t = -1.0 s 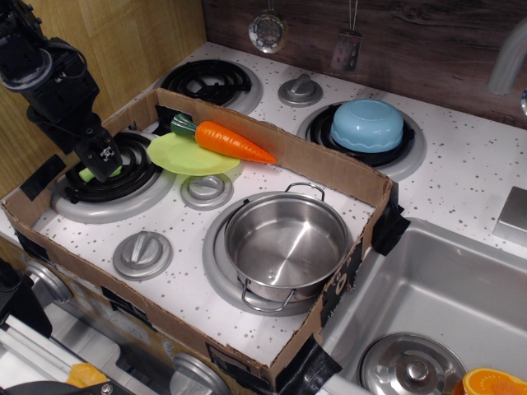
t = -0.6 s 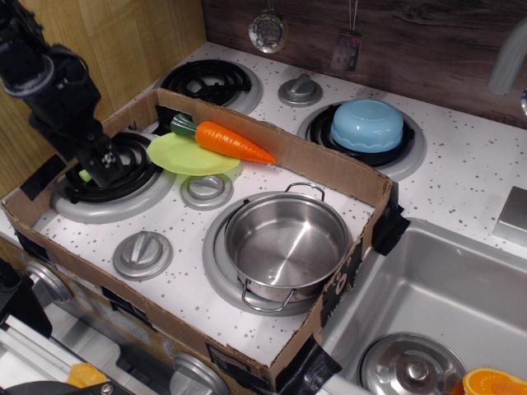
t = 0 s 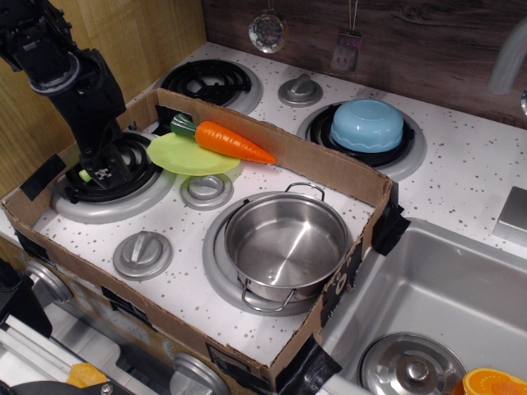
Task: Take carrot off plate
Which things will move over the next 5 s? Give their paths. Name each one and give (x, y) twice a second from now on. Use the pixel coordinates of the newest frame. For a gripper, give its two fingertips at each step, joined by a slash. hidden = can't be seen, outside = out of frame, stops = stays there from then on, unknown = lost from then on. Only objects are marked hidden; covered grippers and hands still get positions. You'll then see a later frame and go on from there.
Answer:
orange toy carrot: (222, 140) (222, 140) (222, 140) (222, 140) (224, 142) (232, 148) (231, 152) (215, 163) (167, 162) (118, 185) (105, 211)
black robot gripper: (120, 183)/(115, 154) (137, 169)/(153, 128) (156, 147)/(186, 109) (181, 153)/(211, 116) (192, 160)/(219, 124) (197, 167)/(226, 135) (202, 167)/(219, 144) (186, 182)/(198, 158) (137, 188)/(148, 163) (90, 210)/(101, 183) (82, 236)/(91, 207)

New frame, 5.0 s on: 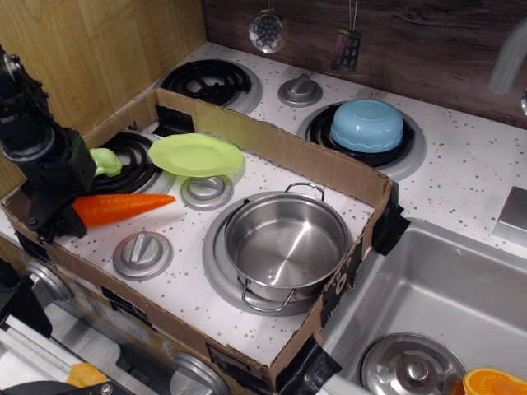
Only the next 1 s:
orange toy carrot: (105, 211) (115, 222) (117, 224)
black robot gripper: (82, 236)/(91, 207) (83, 240)/(93, 203) (86, 209)/(105, 164)

